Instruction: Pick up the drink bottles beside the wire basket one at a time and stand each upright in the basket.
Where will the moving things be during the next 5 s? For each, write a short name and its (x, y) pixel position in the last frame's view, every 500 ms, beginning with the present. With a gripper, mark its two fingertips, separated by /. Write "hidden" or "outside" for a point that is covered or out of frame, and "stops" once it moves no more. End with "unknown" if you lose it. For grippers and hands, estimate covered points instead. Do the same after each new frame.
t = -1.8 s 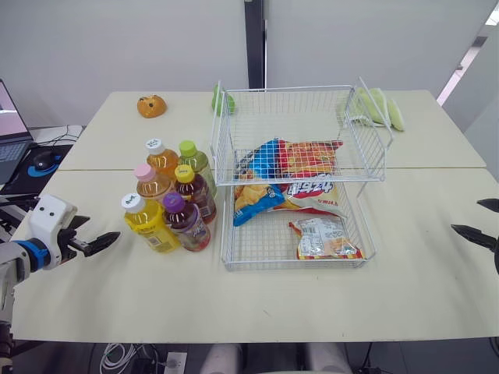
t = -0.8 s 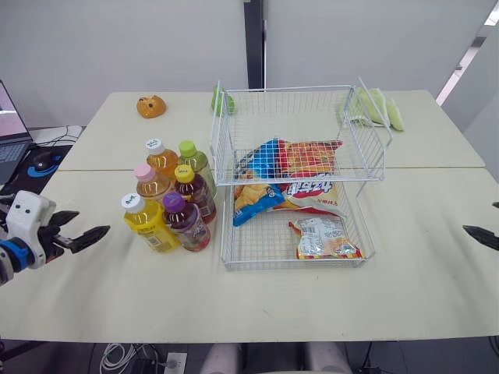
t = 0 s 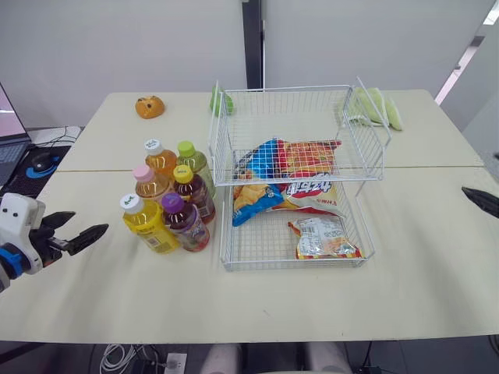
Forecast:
yellow drink bottle with white cap: (150, 224) (150, 224) (152, 223) (153, 222) (154, 221) (154, 221) (115, 204) (139, 120) (194, 45) (289, 65) (341, 87)
left gripper: (76, 213)/(109, 224) (63, 224)/(100, 235) (87, 207)/(125, 219) (111, 191)/(150, 204) (136, 182)/(167, 192) (146, 185)/(165, 191) (109, 158)/(126, 167) (126, 76)/(142, 81) (181, 0)/(195, 1) (308, 6)/(319, 13) (366, 35)/(380, 47)
right gripper: (494, 155)/(462, 188) (350, 153)/(352, 213) (337, 155)/(341, 213) (323, 156)/(330, 213) (314, 157)/(321, 213) (318, 147)/(326, 205) (326, 142)/(334, 199) (349, 137)/(349, 192) (374, 132)/(364, 184) (395, 125)/(375, 175) (419, 117)/(393, 164)

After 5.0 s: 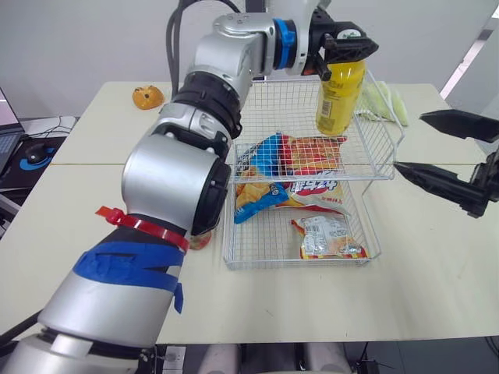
peach drink bottle with pink cap: hidden hidden hidden (151, 193) (156, 192) (160, 190) (161, 190) (161, 191) (134, 139) (157, 71) (253, 47)
orange drink bottle with white cap: hidden hidden hidden (159, 165) (164, 164) stops
left gripper: (366, 35)/(380, 47) (308, 28)/(324, 46) (250, 21)/(269, 44) (202, 37)/(224, 61) (168, 88)/(196, 105) (135, 138)/(168, 149) (145, 155)/(168, 162) (147, 159)/(164, 163) (101, 89)/(123, 97) (66, 35)/(94, 48) outside
right gripper: (419, 117)/(393, 164) (416, 115)/(391, 163) (413, 113)/(388, 162) (402, 116)/(380, 166) (377, 125)/(364, 177) (353, 135)/(348, 187) (345, 134)/(343, 188) (348, 128)/(344, 182) (369, 119)/(359, 170) (392, 115)/(377, 162) (413, 115)/(393, 160)

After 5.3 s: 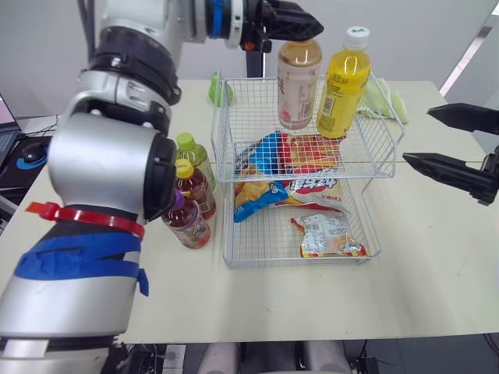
orange drink bottle with white cap: hidden hidden (165, 161) (165, 161) (166, 161) (168, 161) (170, 160) (171, 160) (169, 160) (167, 161) (153, 151)
left gripper: (310, 16)/(324, 29) (315, 29)/(327, 41) (296, 0)/(315, 9) (162, 64)/(195, 78) (58, 117)/(101, 135) (71, 122)/(113, 139) (84, 127)/(125, 143) (101, 130)/(137, 144) (123, 128)/(151, 138) (146, 127)/(165, 133) (146, 114)/(161, 119)
right gripper: (426, 112)/(402, 155) (437, 104)/(409, 146) (434, 93)/(405, 138) (407, 101)/(384, 147) (382, 108)/(364, 156) (364, 115)/(349, 165) (346, 122)/(333, 173) (335, 126)/(323, 178) (335, 125)/(323, 177) (335, 124)/(323, 177) (349, 112)/(333, 163)

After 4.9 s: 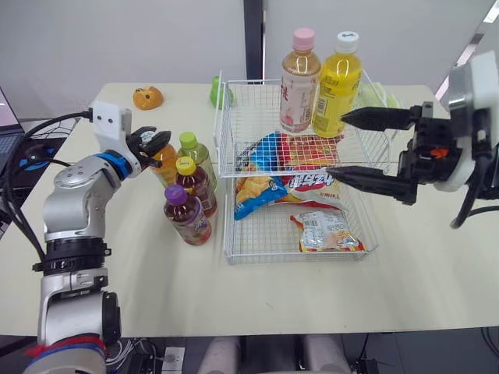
orange drink bottle with white cap: (164, 161) (111, 110) (154, 28) (200, 47) (246, 66) (255, 73) (255, 76) (255, 78) (255, 78) (259, 81) (259, 81)
left gripper: (157, 128)/(172, 132) (102, 59)/(121, 68) (140, 0)/(158, 0) (197, 6)/(214, 11) (254, 12)/(270, 22) (237, 8)/(257, 15) (201, 2)/(227, 4) (139, 30)/(167, 45) (109, 115)/(138, 138) (133, 171)/(167, 188) (169, 178)/(200, 190)
right gripper: (340, 118)/(325, 170) (384, 85)/(364, 136) (405, 90)/(386, 141) (411, 84)/(389, 134) (417, 77)/(392, 128) (417, 75)/(391, 126) (416, 74)/(389, 125) (404, 90)/(384, 144) (372, 117)/(366, 173) (344, 130)/(346, 186) (338, 134)/(341, 190)

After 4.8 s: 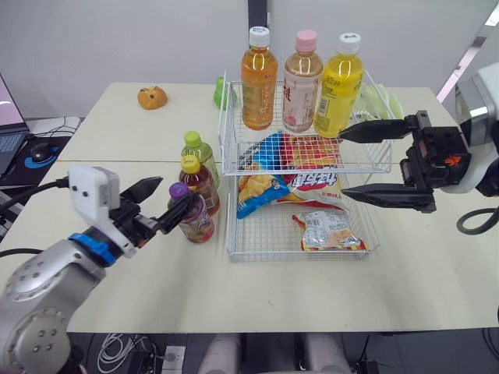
dark tea bottle with purple cap: (190, 213) (190, 213) (185, 207) (151, 127) (203, 85) (323, 98) (329, 105) (336, 111) (341, 116) (345, 117) (347, 118)
left gripper: (163, 178)/(200, 192) (179, 179)/(202, 188) (178, 171)/(196, 179) (132, 66)/(151, 70) (196, 14)/(214, 25) (347, 37)/(364, 64) (323, 25)/(340, 54) (299, 12)/(316, 44) (262, 21)/(281, 52) (174, 112)/(199, 136) (156, 152)/(189, 169)
right gripper: (338, 136)/(341, 191) (338, 133)/(341, 188) (346, 123)/(346, 177) (362, 115)/(360, 168) (383, 116)/(378, 167) (407, 119)/(396, 170) (407, 120)/(394, 173) (406, 121)/(392, 176) (400, 124)/(385, 181) (366, 135)/(358, 193) (349, 148)/(346, 208)

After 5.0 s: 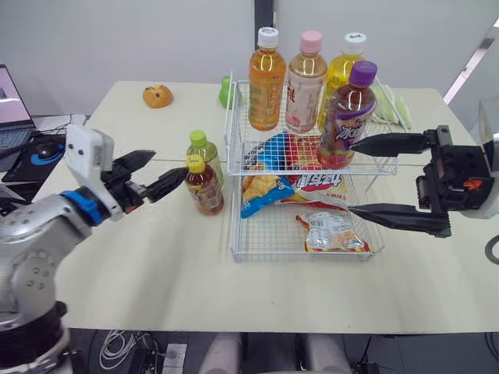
brown tea bottle with yellow cap: (203, 185) (203, 185) (203, 185) (202, 186) (191, 167) (164, 89) (236, 84) (286, 106) (295, 109) stops
left gripper: (156, 152)/(189, 169) (172, 145)/(209, 156) (187, 149)/(222, 160) (196, 154)/(219, 161) (189, 129)/(205, 137) (154, 27)/(172, 30) (247, 22)/(264, 38) (305, 51)/(320, 70) (319, 46)/(333, 71) (310, 17)/(326, 47) (189, 39)/(213, 67)
right gripper: (349, 148)/(346, 208) (347, 148)/(343, 208) (348, 147)/(344, 206) (349, 148)/(346, 206) (363, 141)/(358, 197) (380, 130)/(371, 186) (382, 128)/(370, 183) (405, 114)/(390, 167) (414, 111)/(398, 166) (418, 114)/(401, 170) (378, 135)/(368, 198)

